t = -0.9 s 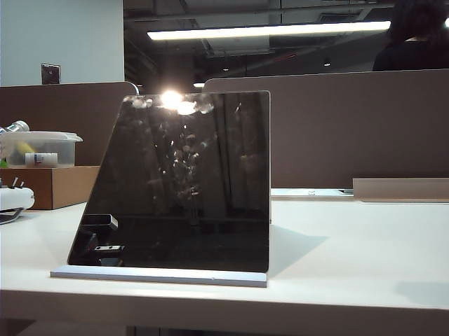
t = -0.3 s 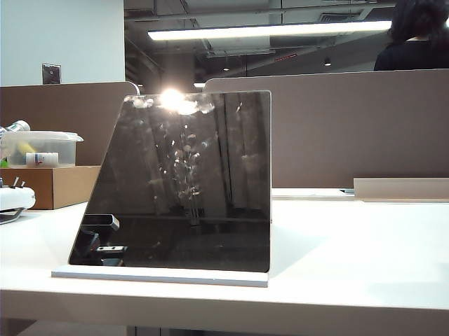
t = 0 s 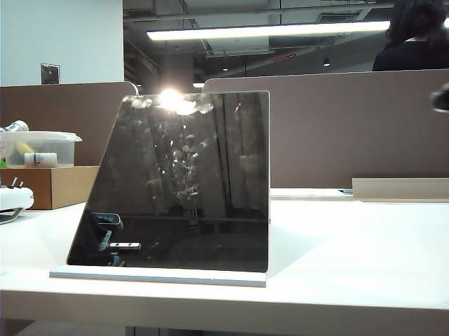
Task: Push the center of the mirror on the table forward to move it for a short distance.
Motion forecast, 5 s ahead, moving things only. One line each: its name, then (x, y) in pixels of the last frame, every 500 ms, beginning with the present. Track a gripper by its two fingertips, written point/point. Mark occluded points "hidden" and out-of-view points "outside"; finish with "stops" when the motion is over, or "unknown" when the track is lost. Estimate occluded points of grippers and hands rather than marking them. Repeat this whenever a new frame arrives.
square tabletop mirror: (177, 189) (177, 189) (177, 189) (177, 189) (177, 189) (178, 188) (190, 182) (214, 173) (227, 169) (233, 168) (234, 169)
robot's left gripper: outside outside (36, 39)/(36, 39) (83, 66)/(83, 66) (186, 128)/(186, 128) (175, 150)/(175, 150) (187, 156)/(187, 156) (218, 159)/(218, 159) (238, 163)/(238, 163) (250, 163)/(250, 163) outside
robot's right gripper: (438, 105)/(438, 105) (379, 99)/(379, 99) (389, 109)/(389, 109) (387, 133)/(387, 133) (386, 135)/(386, 135) (387, 135)/(387, 135) (404, 138)/(404, 138) outside outside outside outside

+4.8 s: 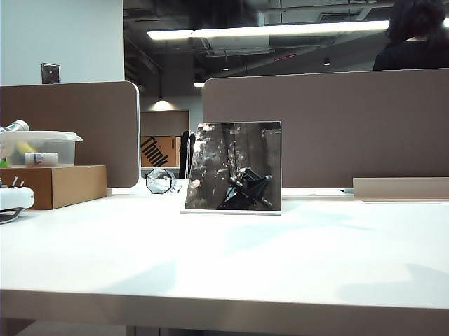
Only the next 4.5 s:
robot's left gripper: (265, 22)/(265, 22) outside outside outside outside outside outside outside stops

